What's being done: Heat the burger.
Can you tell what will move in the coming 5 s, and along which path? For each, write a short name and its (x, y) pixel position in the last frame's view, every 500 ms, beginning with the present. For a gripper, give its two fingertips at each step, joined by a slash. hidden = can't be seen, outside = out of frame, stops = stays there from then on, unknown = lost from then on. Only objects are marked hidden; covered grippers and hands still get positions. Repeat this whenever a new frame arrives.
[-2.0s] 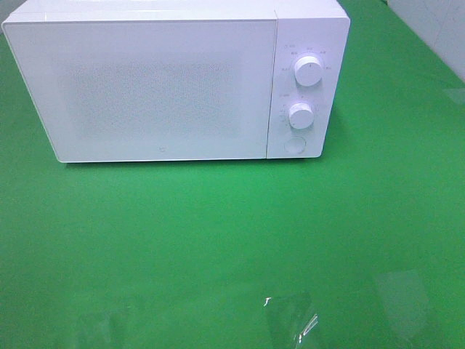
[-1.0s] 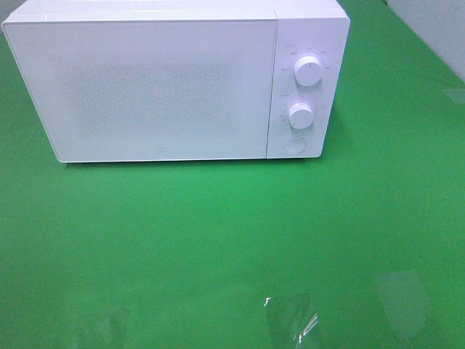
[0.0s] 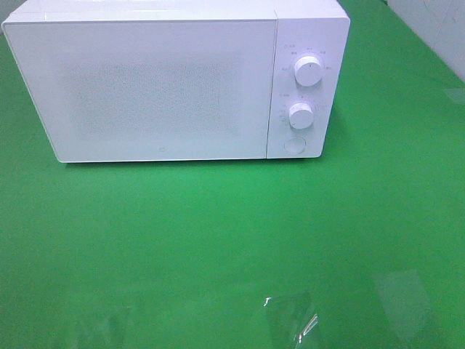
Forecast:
black robot gripper: outside outside outside (417, 67)/(423, 60) (362, 97)/(368, 91) (330, 127)/(336, 122) (337, 125)/(341, 128) (341, 133)/(340, 139) (335, 154)/(334, 160) (310, 161)/(310, 167) (307, 145)/(306, 151)

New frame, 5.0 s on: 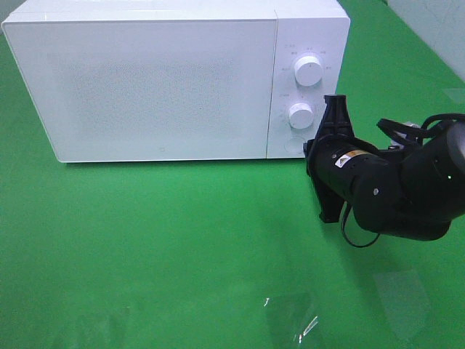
white microwave door: (150, 92) (150, 92) (150, 92) (150, 92) (150, 92) (141, 102) (118, 127) (95, 151) (86, 159) stops
black robot gripper: (307, 145)/(306, 151) (296, 145)/(296, 151) (294, 140)/(293, 145) (294, 141)/(293, 147) (292, 140)/(291, 146) (292, 140)/(291, 145) (291, 140)/(290, 145) (290, 140)/(289, 145) (288, 136)/(288, 142) (286, 136)/(286, 142) (288, 150)/(290, 155)

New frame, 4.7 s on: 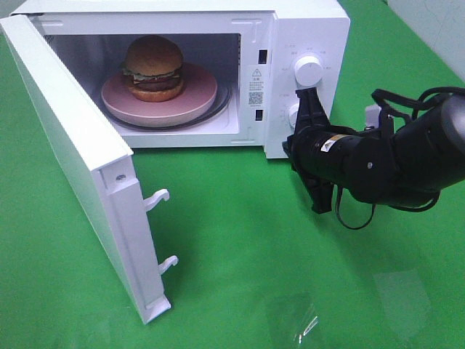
black robot gripper: (285, 143)/(286, 149) (291, 155)/(293, 159) (301, 165)/(305, 167) (321, 165)/(325, 167) (316, 141)/(321, 153) (312, 109)/(325, 144) (292, 102)/(309, 157) (262, 100)/(278, 160) (233, 98)/(248, 154) (203, 95)/(218, 147) (185, 93)/(196, 141)

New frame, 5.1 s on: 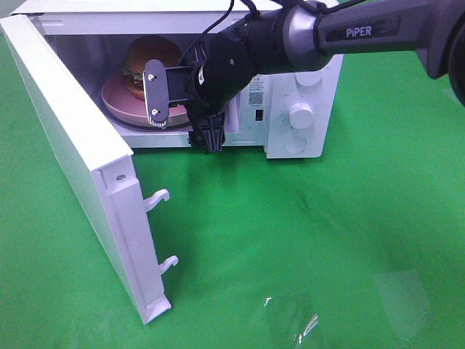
pink plate: (159, 94) (159, 94) (159, 95) (174, 92) (179, 96) (179, 105) (176, 111) (174, 112) (173, 110) (186, 116) (206, 131)
burger: (153, 69) (153, 69) (154, 70) (172, 68) (180, 71) (177, 78) (171, 81) (167, 81) (165, 78) (177, 83) (195, 96)
black robot gripper: (182, 93)/(192, 140) (174, 95)/(182, 141) (173, 105)/(177, 138) (177, 115)/(177, 125) (182, 119)/(183, 127) (192, 126)/(195, 134) (202, 127)/(205, 135) (211, 126)/(214, 134) (219, 123)/(222, 131) (238, 130)/(241, 139) (260, 150)/(264, 159)

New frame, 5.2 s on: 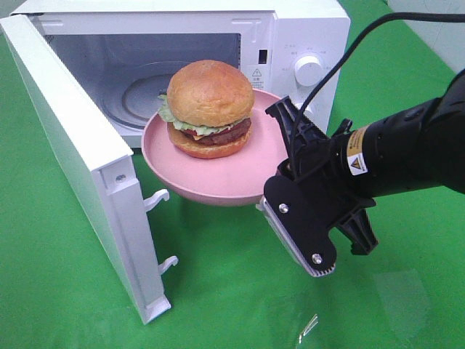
pink plate: (222, 145) (282, 170) (344, 193) (445, 185) (464, 178) hidden (464, 208) (464, 232) (464, 243) stops
burger: (209, 110) (266, 130) (327, 148) (437, 143) (464, 142) hidden hidden hidden hidden hidden hidden
black robot gripper: (279, 167)/(283, 176) (334, 206)/(340, 218) (385, 244)/(393, 258) outside outside outside (458, 223)/(461, 233) (454, 236)/(455, 249) (451, 231)/(445, 252) (438, 204)/(418, 223) (464, 207)/(450, 222)

